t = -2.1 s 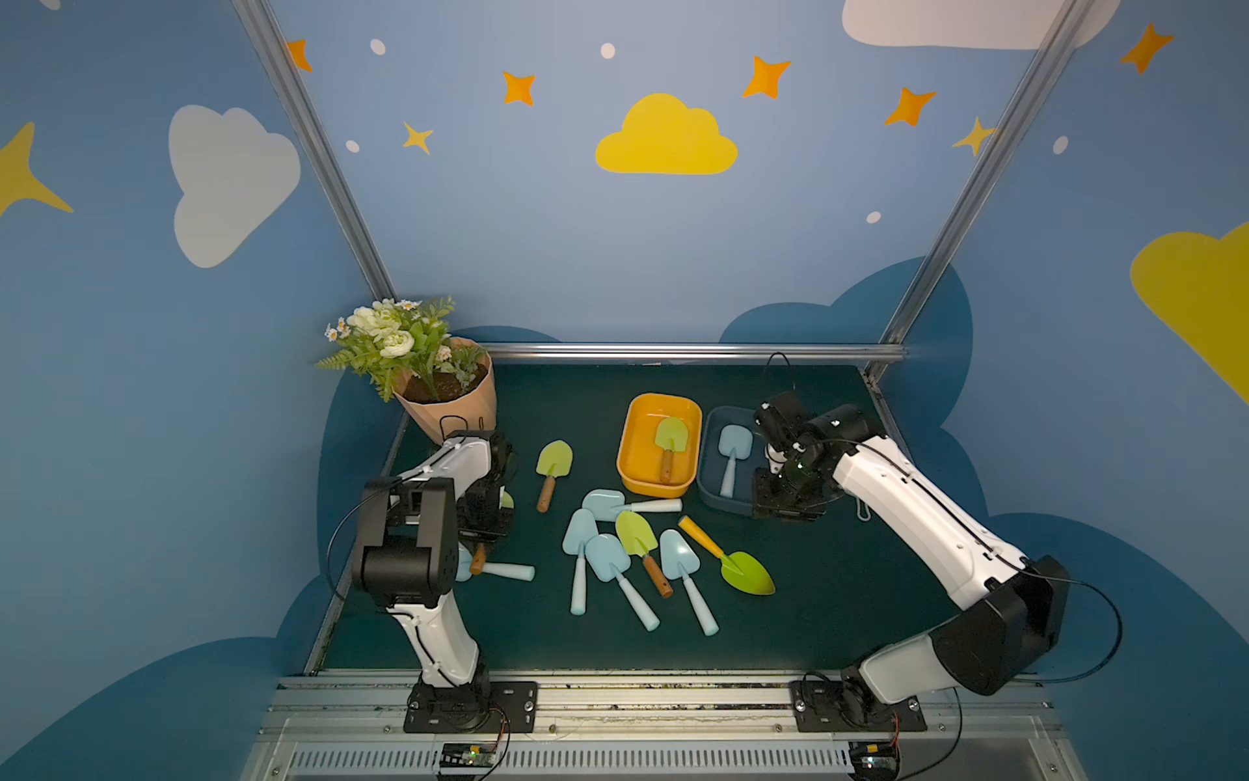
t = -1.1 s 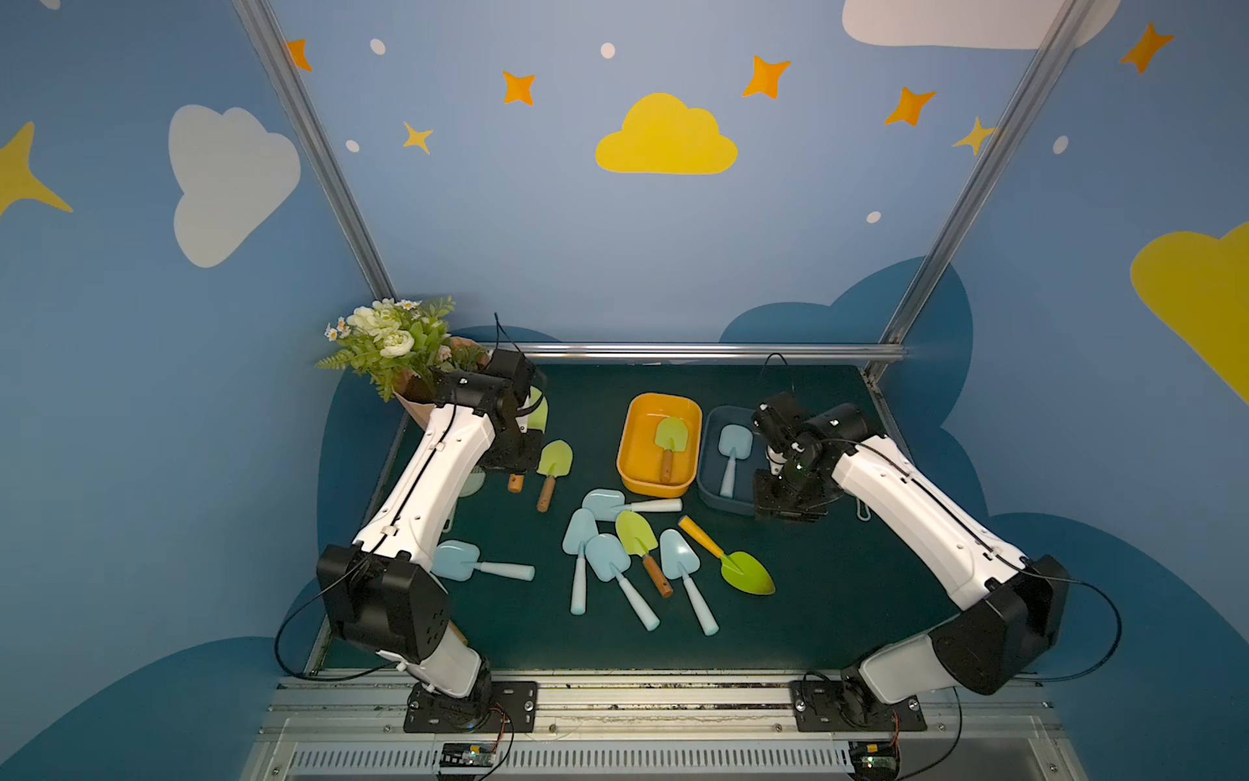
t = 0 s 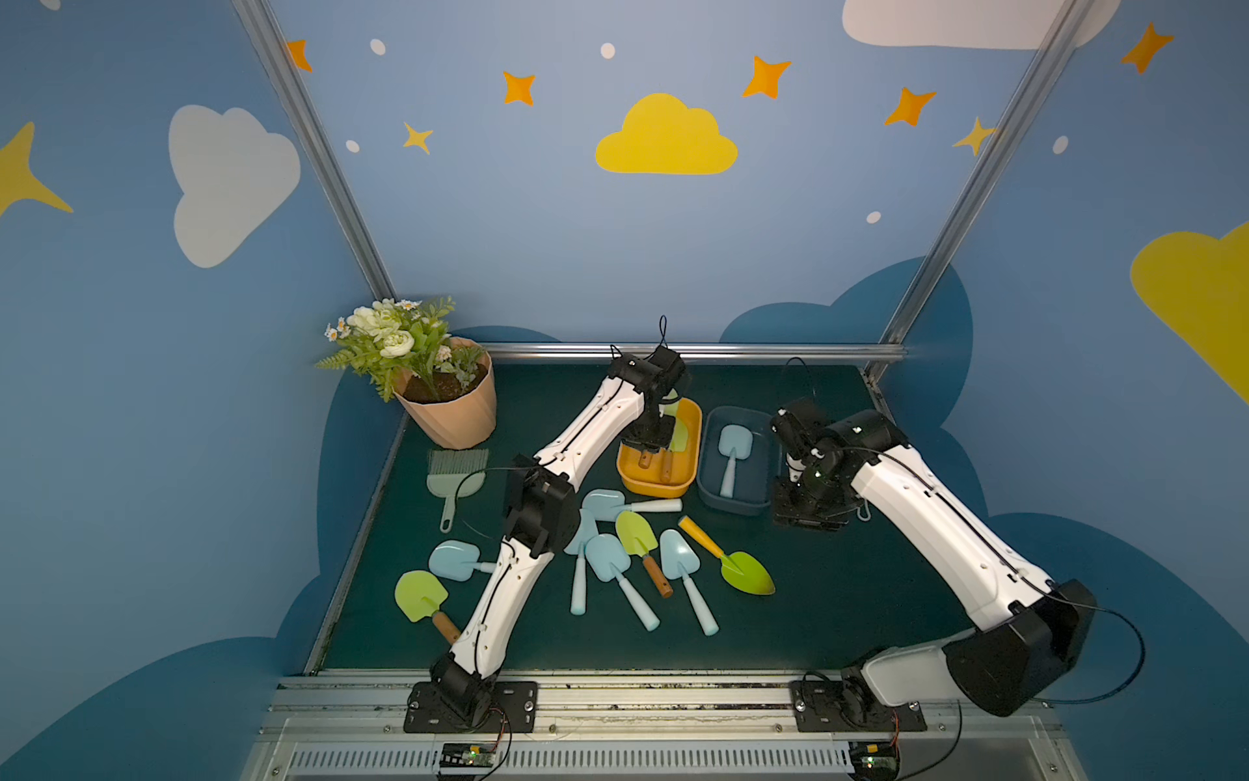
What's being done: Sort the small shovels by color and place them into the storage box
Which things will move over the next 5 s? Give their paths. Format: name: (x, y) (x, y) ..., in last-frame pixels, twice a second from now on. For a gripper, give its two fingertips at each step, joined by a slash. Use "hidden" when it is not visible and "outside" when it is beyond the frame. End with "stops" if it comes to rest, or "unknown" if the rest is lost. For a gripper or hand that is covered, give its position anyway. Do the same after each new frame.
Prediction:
left gripper: (642, 449)/(654, 451) (640, 457)/(652, 459) (638, 462)/(654, 465) (635, 463)/(657, 467) (636, 455)/(660, 459) (639, 439)/(665, 444) (639, 427)/(666, 433) (610, 444)/(638, 449) (553, 475)/(585, 479) (531, 492)/(563, 495) (508, 509)/(541, 512)
right gripper: (775, 521)/(810, 525) (776, 521)/(811, 525) (776, 521)/(811, 525) (775, 521)/(810, 525) (768, 513)/(801, 520) (755, 498)/(785, 510) (741, 485)/(769, 502) (723, 498)/(756, 513) (714, 554)/(749, 562) (699, 569)/(734, 573) (684, 583)/(718, 584)

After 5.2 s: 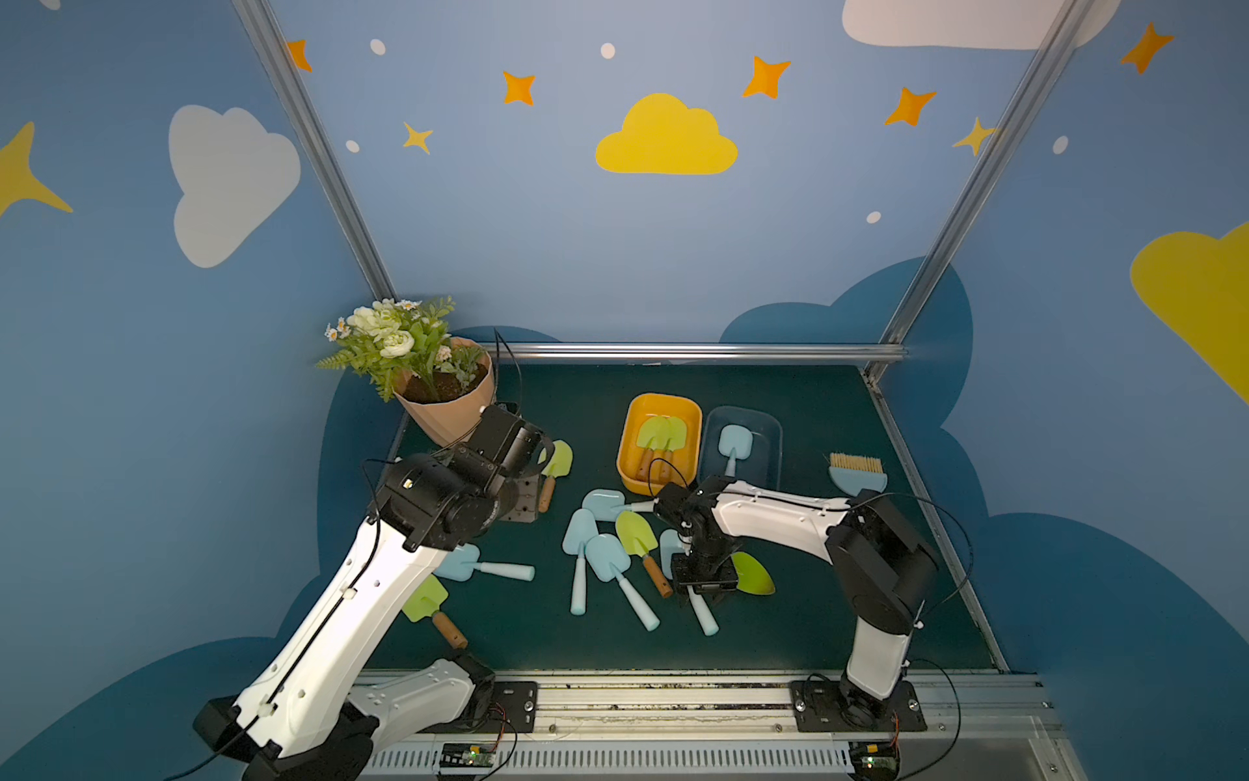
pointed light blue shovel: (685, 576) (685, 576) (687, 578) (689, 571) (699, 537) (718, 485) (737, 466) (755, 447) (755, 449) stops
left gripper: (498, 517)/(531, 519) (498, 515)/(531, 517) (498, 515)/(531, 517) (497, 517)/(530, 519) (496, 518)/(530, 520) (502, 520)/(534, 523) (511, 523)/(543, 526) (521, 525)/(552, 529) stops
right gripper: (677, 590)/(710, 590) (681, 596)/(708, 594) (686, 596)/(702, 594) (690, 590)/(704, 588) (700, 558)/(713, 556) (716, 507)/(730, 506) (732, 482)/(746, 482) (747, 457)/(761, 459) (749, 459)/(763, 461) stops

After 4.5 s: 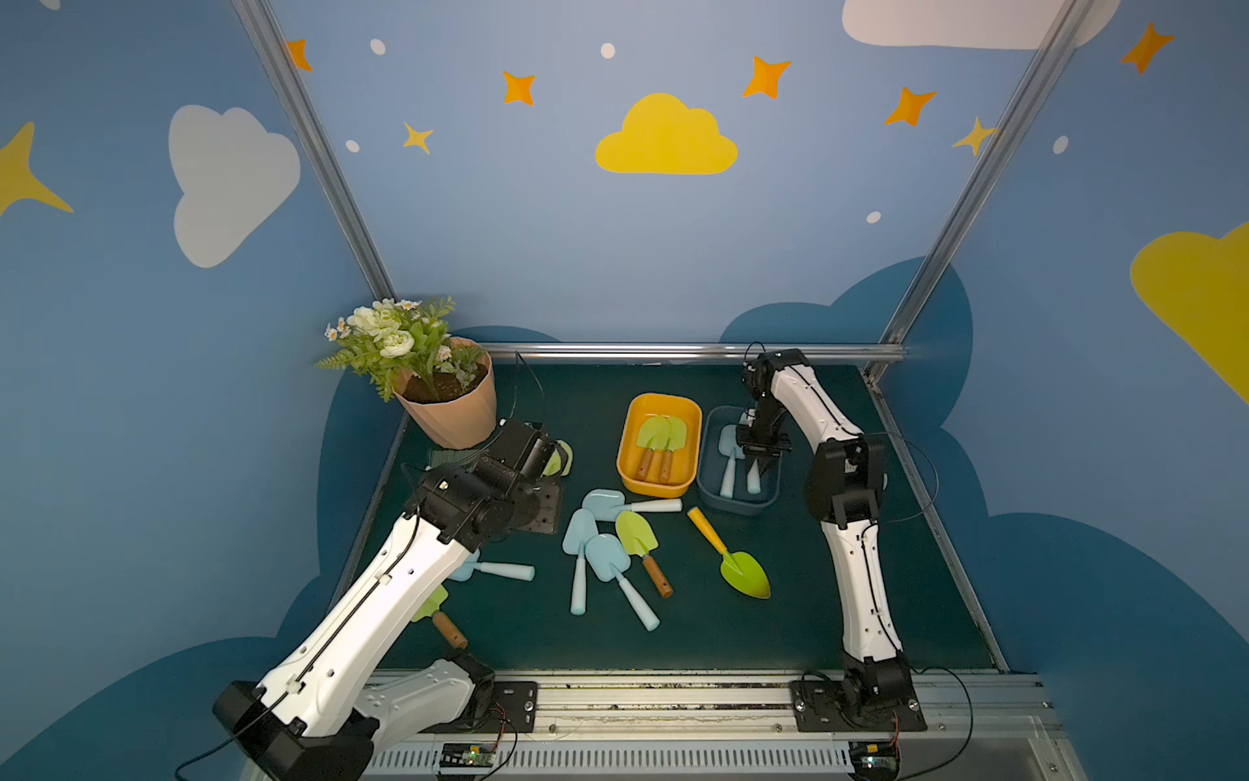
left gripper: (521, 527)/(552, 531) (521, 531)/(552, 535) (519, 532)/(550, 536) (515, 534)/(547, 538) (511, 537)/(543, 541) (504, 555)/(535, 549) (497, 573)/(527, 556) (493, 589)/(522, 562) (497, 597)/(521, 567) (504, 595)/(523, 565) (511, 587)/(522, 566)
right gripper: (747, 463)/(761, 465) (747, 469)/(761, 471) (745, 469)/(766, 472) (746, 461)/(772, 465) (751, 445)/(779, 449) (751, 465)/(780, 467) (751, 486)/(781, 485) (753, 505)/(785, 503) stops

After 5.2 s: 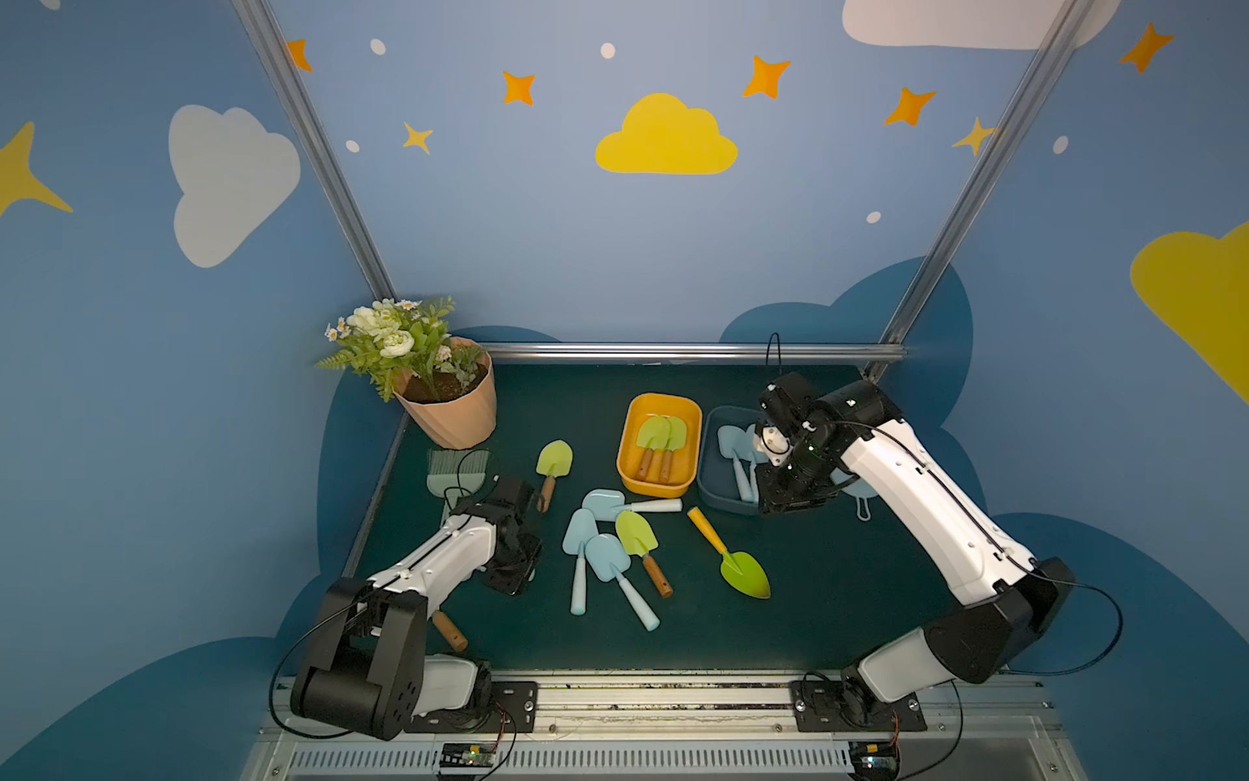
light blue shovel: (478, 564) (480, 561) (480, 557) (494, 523) (544, 458) (683, 412) (736, 420) (742, 441) (732, 451) stops
left gripper: (513, 584)/(521, 566) (513, 579)/(519, 565) (511, 575)/(517, 562) (519, 547)/(528, 534) (556, 489)/(566, 478) (670, 451)/(681, 447) (720, 455)/(732, 455) (734, 473)/(746, 471) (722, 480)/(734, 478) stops
right gripper: (763, 510)/(794, 508) (761, 511)/(793, 509) (762, 512)/(793, 510) (770, 518)/(801, 516) (786, 528)/(817, 527) (822, 535)/(853, 538) stops

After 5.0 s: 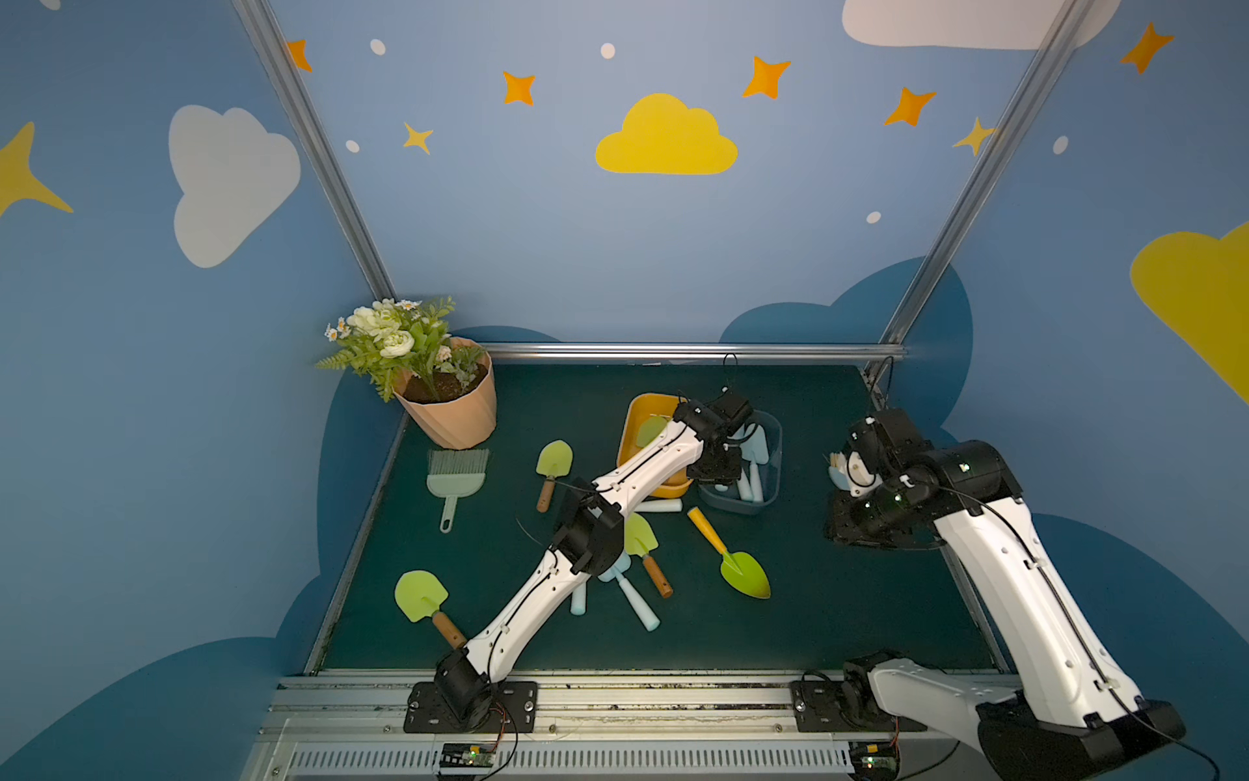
left gripper: (716, 480)/(728, 480) (714, 483)/(731, 482) (710, 484)/(736, 482) (710, 481)/(738, 479) (710, 464)/(739, 466) (679, 450)/(712, 453) (576, 499)/(609, 499) (514, 536)/(546, 531) (498, 551)/(529, 543) stops
right gripper: (829, 539)/(861, 543) (829, 539)/(861, 543) (829, 539)/(861, 543) (829, 538)/(861, 542) (829, 532)/(861, 538) (823, 526)/(854, 534) (786, 531)/(815, 541) (708, 549)/(737, 553) (650, 570)/(681, 564) (649, 573)/(675, 565) (651, 575)/(670, 567)

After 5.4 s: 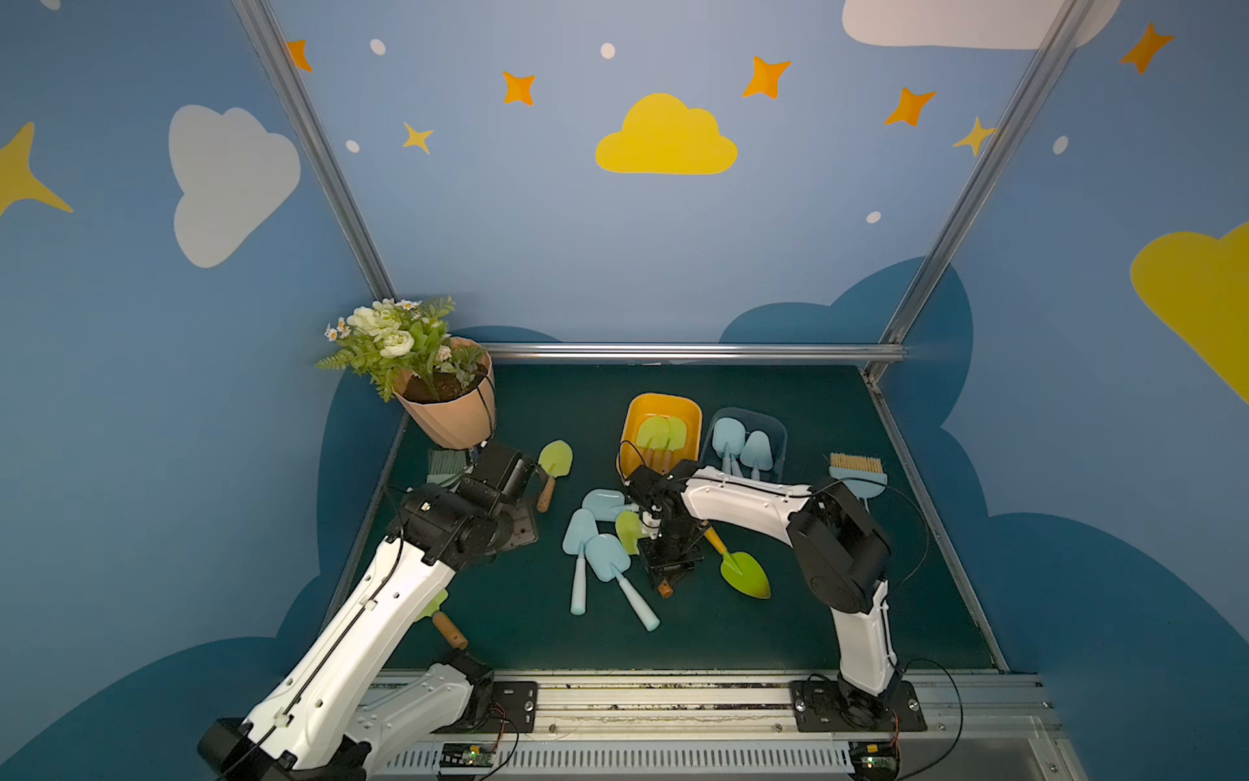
green shovel with wooden handle: (642, 549) (648, 550) (651, 530) (661, 449) (668, 427) (668, 433) (665, 439) stops
right gripper: (652, 576)/(665, 568) (657, 577)/(671, 569) (662, 561)/(675, 553) (667, 485)/(681, 480) (666, 458)/(679, 456) (661, 459)/(675, 458) (657, 463)/(671, 462) stops

